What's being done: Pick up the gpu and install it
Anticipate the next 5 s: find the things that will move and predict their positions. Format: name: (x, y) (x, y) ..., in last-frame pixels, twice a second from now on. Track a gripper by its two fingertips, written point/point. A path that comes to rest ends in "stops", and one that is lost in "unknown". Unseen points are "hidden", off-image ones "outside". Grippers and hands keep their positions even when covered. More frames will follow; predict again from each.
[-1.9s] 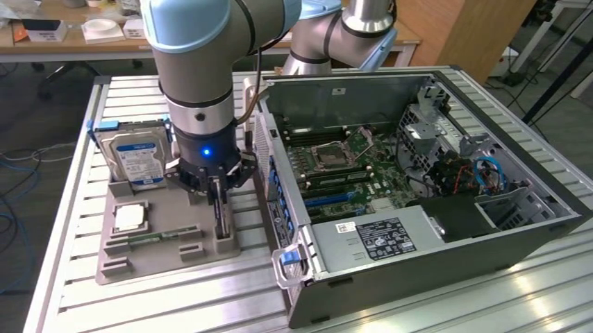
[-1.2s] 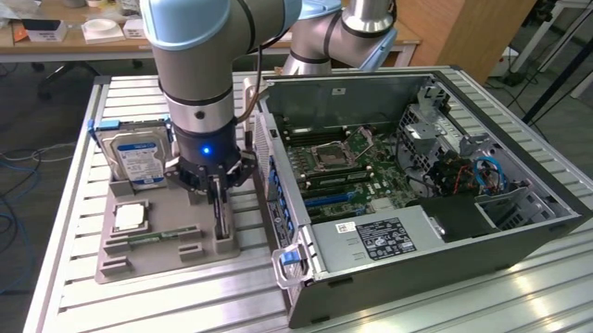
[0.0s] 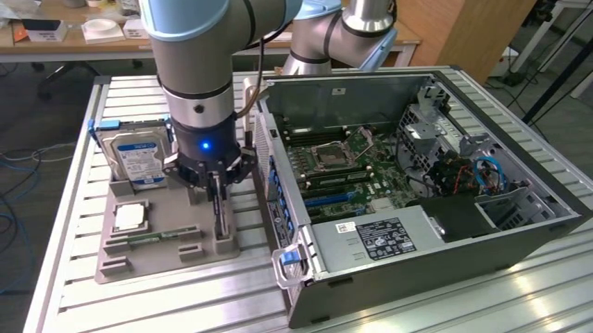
graphics card: (219, 196) (218, 194) (217, 192) (217, 189) (217, 186) (216, 184) (216, 184) (216, 184) (215, 182) (214, 179) (214, 174)
gripper: (222, 197)/(212, 198) (222, 195)/(212, 196) (222, 193)/(211, 194) (222, 191)/(211, 192) (221, 187)/(210, 188) (221, 186)/(210, 187) (221, 186)/(210, 187) (221, 186)/(210, 187) (221, 183)/(210, 184) (220, 177)/(209, 177) (219, 170)/(208, 171)

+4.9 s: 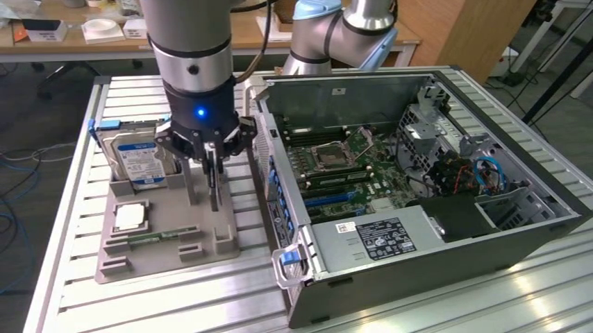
graphics card: (214, 176) (213, 169) (211, 162) (211, 153) (210, 143) (209, 132) (210, 129) (211, 126) (211, 122) (212, 119) (217, 117)
gripper: (219, 171)/(208, 172) (218, 165)/(208, 166) (218, 158)/(206, 159) (217, 149)/(205, 150) (216, 139)/(204, 140) (215, 129)/(203, 130) (214, 120)/(201, 121) (214, 115)/(201, 116) (214, 115)/(201, 116) (216, 115)/(204, 116) (222, 115)/(209, 115)

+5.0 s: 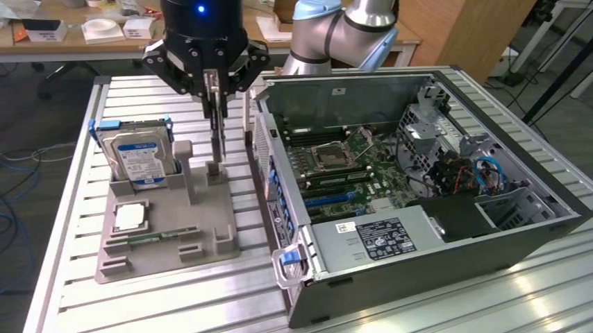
graphics card: (217, 117) (222, 116) (228, 115) (235, 115) (242, 115) (250, 114) (256, 113) (263, 113) (269, 113) (276, 112) (282, 112)
gripper: (222, 115)/(209, 115) (227, 114)/(214, 115) (232, 114)/(220, 114) (238, 113)/(226, 114) (245, 113)/(233, 113) (252, 112)/(239, 113) (258, 112)/(246, 112) (264, 111)/(252, 112) (270, 111)/(259, 111) (277, 110)/(265, 111) (284, 110)/(272, 110)

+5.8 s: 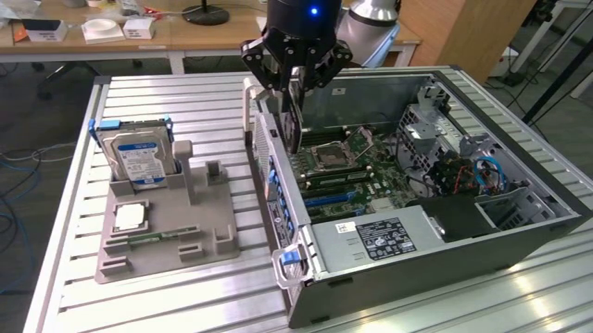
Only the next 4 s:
graphics card: (293, 111) (299, 111) (306, 110) (312, 110) (317, 110) (323, 110) (328, 109) (332, 109) (335, 109)
gripper: (294, 109)/(283, 109) (301, 108)/(290, 109) (307, 108)/(296, 108) (313, 107)/(302, 108) (319, 107)/(308, 107) (324, 107)/(314, 107) (329, 106)/(319, 107) (334, 106)/(323, 106) (338, 105)/(328, 106)

